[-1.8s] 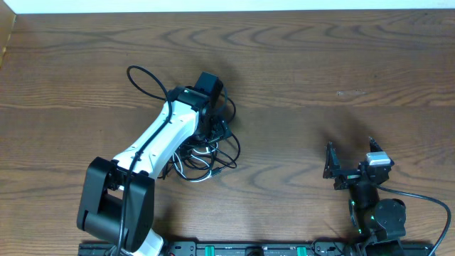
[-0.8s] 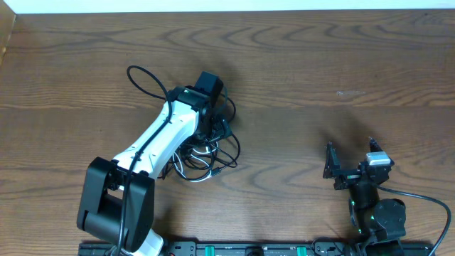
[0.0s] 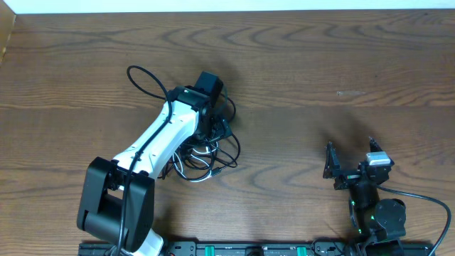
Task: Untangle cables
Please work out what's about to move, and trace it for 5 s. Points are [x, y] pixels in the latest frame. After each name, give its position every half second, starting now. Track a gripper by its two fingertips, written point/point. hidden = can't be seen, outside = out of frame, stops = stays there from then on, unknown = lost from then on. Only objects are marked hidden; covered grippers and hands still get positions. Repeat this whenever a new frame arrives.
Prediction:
robot's left gripper: [192, 149]/[222, 137] [192, 149]/[222, 137] [192, 149]/[222, 137] [182, 145]/[212, 134] stops

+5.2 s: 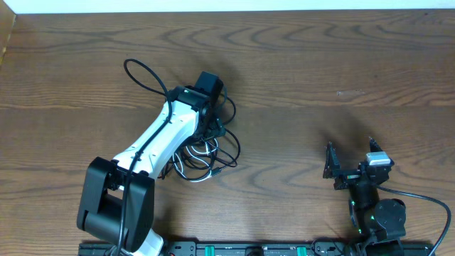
robot's left gripper: [181, 144]/[212, 134] [181, 144]/[212, 134] [181, 144]/[212, 134] [181, 144]/[212, 134] [181, 144]/[212, 134] [181, 144]/[212, 134] [184, 137]/[215, 126] [197, 106]/[205, 102] [179, 135]/[191, 129] [165, 148]/[181, 139] [170, 147]/[186, 137]

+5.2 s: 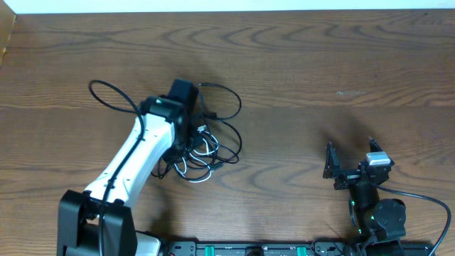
white cable: [197, 153] [197, 153] [196, 141] [178, 168] [185, 171] [223, 131] [237, 109] [238, 100] [214, 114] [190, 127] [183, 135]
black cable: [200, 138] [200, 138] [205, 132] [198, 151] [194, 158] [204, 142] [223, 123] [230, 112] [216, 115] [202, 118] [197, 119]
robot's left gripper: [176, 158]/[191, 149] [185, 161]/[186, 161] [172, 116]/[173, 116] [142, 124]/[143, 123] [171, 119]/[172, 118] [242, 61]/[242, 60] [256, 87]/[257, 86] [229, 86]/[230, 85] [171, 153]/[173, 153] [131, 101]/[132, 100] [151, 104]/[152, 103]

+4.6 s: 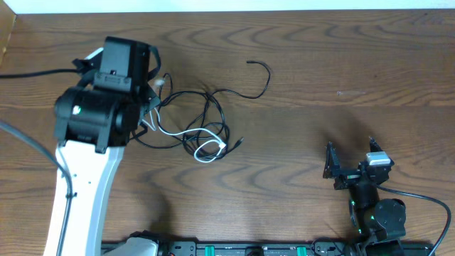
robot's left gripper: [128, 99]/[129, 98] [158, 104]/[159, 103] [149, 122]/[181, 108] [164, 136]/[185, 126] [193, 137]/[208, 127] [200, 142]/[211, 134] [201, 141]/[210, 135] [200, 138]/[209, 131] [204, 138]/[213, 133] [204, 141]/[211, 136] [206, 140]/[207, 139]

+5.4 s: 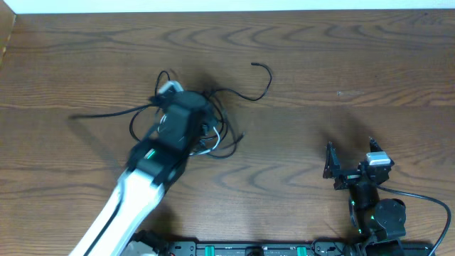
white cable: [188, 128] [163, 152] [177, 161] [196, 167] [191, 169] [186, 169] [188, 167] [193, 164] [216, 154] [231, 119] [265, 129]
black cable: [196, 117] [195, 121] [195, 125] stops
robot's left gripper: [202, 104]/[203, 103] [161, 101]/[161, 101] [185, 127]/[187, 127] [223, 156]/[224, 155] [199, 160]/[200, 160] [193, 151]/[194, 151] [204, 144]/[205, 144] [227, 145]/[228, 145] [239, 133]/[241, 133] [243, 93]/[245, 93] [299, 108]/[300, 108]

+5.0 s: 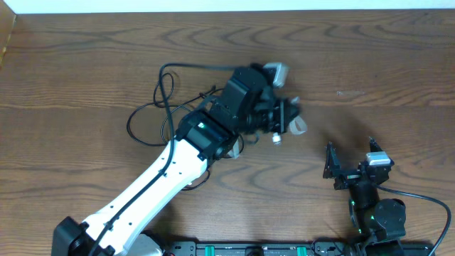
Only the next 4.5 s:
white cable: [265, 129] [274, 121] [284, 112] [260, 147] [254, 156] stops
robot's left gripper: [299, 108]/[300, 108] [340, 58]/[340, 60] [331, 75]/[332, 75] [291, 143]/[292, 143] [283, 169]/[284, 169] [290, 161]/[291, 162] [281, 156]/[298, 164] [280, 142]/[310, 154] [221, 103]/[257, 107] [212, 108]/[249, 112]

